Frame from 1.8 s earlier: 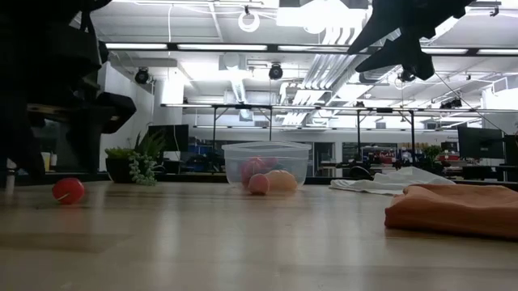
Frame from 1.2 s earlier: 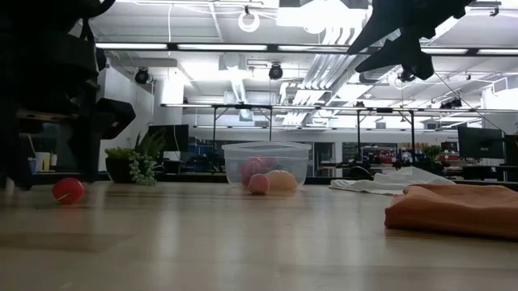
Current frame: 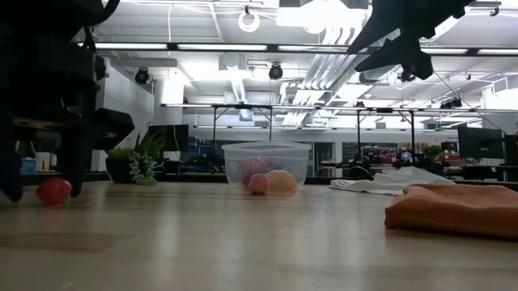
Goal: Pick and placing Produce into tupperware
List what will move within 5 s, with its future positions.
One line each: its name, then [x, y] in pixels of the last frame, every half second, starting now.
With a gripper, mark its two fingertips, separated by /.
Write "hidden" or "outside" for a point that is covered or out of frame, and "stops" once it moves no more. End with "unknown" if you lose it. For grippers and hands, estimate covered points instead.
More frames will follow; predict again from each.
small red cherry tomato: [54, 191] [51, 192] [58, 184] [71, 172] [112, 135] [165, 79] [200, 43] [213, 19] hidden [221, 4] [229, 23]
robot's left gripper: [71, 195]/[17, 198] [65, 195]/[24, 197] [60, 196]/[30, 196] [88, 175]/[63, 174] [120, 145]/[102, 143] [177, 81]/[168, 79] [208, 50]/[207, 46] [218, 9]/[219, 3] outside [221, 15]/[223, 11] [230, 23]/[231, 19]
robot's right gripper: [349, 56]/[355, 70] [349, 56]/[355, 70] [349, 56]/[355, 70] [349, 56]/[355, 70] [350, 55]/[356, 70] [347, 40]/[351, 57] [349, 31]/[351, 48] [350, 29]/[351, 46] [344, 17]/[345, 35] [334, 27]/[337, 44] [324, 36]/[329, 50]

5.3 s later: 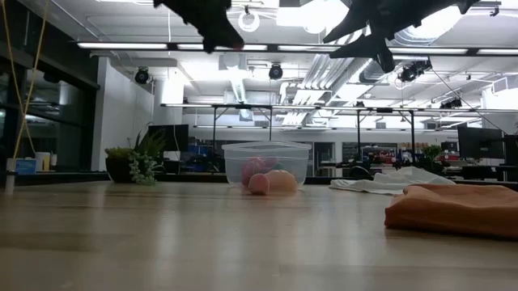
small red cherry tomato: [237, 43] [248, 81] [251, 109] [253, 118] [254, 136] [255, 141] [259, 151] [264, 160] [265, 164] stops
robot's left gripper: [240, 47]/[241, 42] [251, 85]/[252, 81] [252, 116]/[251, 112] [258, 119]/[254, 119] [257, 138]/[251, 141] [260, 139]/[253, 142] [267, 133]/[261, 136] [268, 133]/[260, 137] [270, 132]/[259, 137] [264, 136]/[257, 140] [249, 118]/[244, 121]

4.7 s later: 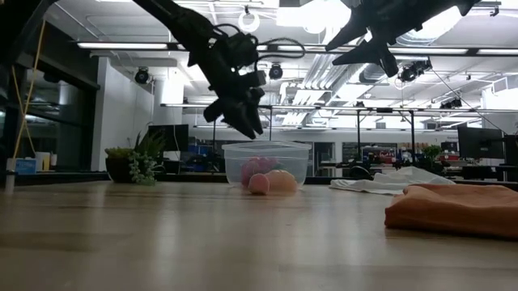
robot's left gripper: [260, 134]/[253, 138] [234, 113]/[232, 114] [206, 110]/[212, 101] [202, 45]/[210, 33] [182, 26]/[190, 9] [169, 103]/[180, 95] [188, 148]/[201, 143] [218, 163]/[231, 159] [239, 171]/[250, 170] [242, 171]/[257, 170] [237, 183]/[259, 184]
robot's right gripper: [325, 52]/[331, 64] [326, 53]/[332, 65] [325, 50]/[330, 62] [328, 39]/[330, 54] [331, 32]/[331, 48] [335, 33]/[335, 50] [338, 39]/[338, 56] [340, 42]/[340, 59] [342, 44]/[342, 61] stops

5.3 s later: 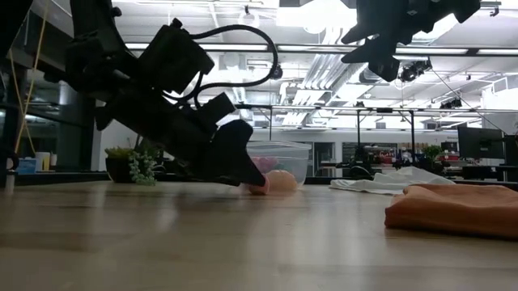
small pink peach: [259, 184] [259, 184] [259, 184] [259, 184] [259, 184] [259, 184] [255, 184] [254, 181] [253, 170] [246, 140] [231, 104]
robot's left gripper: [239, 183]/[262, 183] [256, 184]/[277, 184] [264, 191]/[285, 193] [262, 191]/[279, 194] [259, 195]/[274, 198] [259, 196]/[271, 198] [256, 193]/[264, 195] [256, 191]/[264, 192] [258, 177]/[267, 178] [253, 147]/[261, 147] [237, 111]/[244, 108]

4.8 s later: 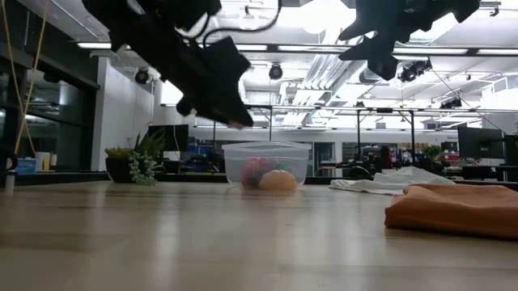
small pink peach: [236, 118] [222, 82] [208, 46] [199, 23] [200, 19] [200, 16] [201, 29] [218, 45] [234, 76] [240, 88] [245, 98]
robot's left gripper: [243, 127]/[251, 126] [223, 81]/[230, 78] [210, 43]/[215, 39] [207, 34]/[208, 39] [207, 11]/[213, 15] [209, 17]/[213, 16] [208, 35]/[209, 30] [225, 47]/[226, 40] [242, 81]/[242, 76] [247, 96]/[249, 92] [252, 78]/[253, 73]
robot's right gripper: [340, 42]/[340, 59] [335, 33]/[335, 50] [328, 26]/[328, 43] [319, 23]/[321, 39] [316, 23]/[319, 39] [316, 25]/[319, 40] [316, 31]/[320, 45] [316, 32]/[320, 46] [316, 36]/[320, 49] [310, 47]/[314, 60] [309, 44]/[313, 58]

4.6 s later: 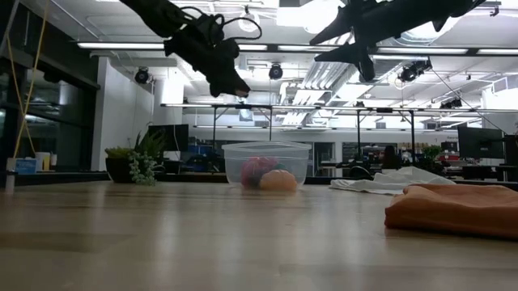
small pink peach: [241, 90] [246, 100] [250, 109] [254, 119] [254, 128] [255, 136] [256, 137] [267, 159] [273, 166] stops
robot's left gripper: [247, 96]/[248, 91] [251, 81]/[253, 76] [253, 105]/[254, 101] [255, 126]/[257, 123] [255, 139]/[256, 136] [259, 148]/[260, 145] [259, 147]/[261, 144] [257, 149]/[261, 143] [256, 132]/[258, 129] [243, 64]/[243, 64] outside
robot's right gripper: [309, 46]/[314, 60] [309, 44]/[313, 57] [308, 41]/[312, 55] [308, 41]/[312, 55] [308, 41]/[312, 55] [309, 42]/[312, 55] [309, 41]/[312, 54] [309, 40]/[312, 54] [320, 16]/[321, 30] [346, 8]/[346, 9] outside

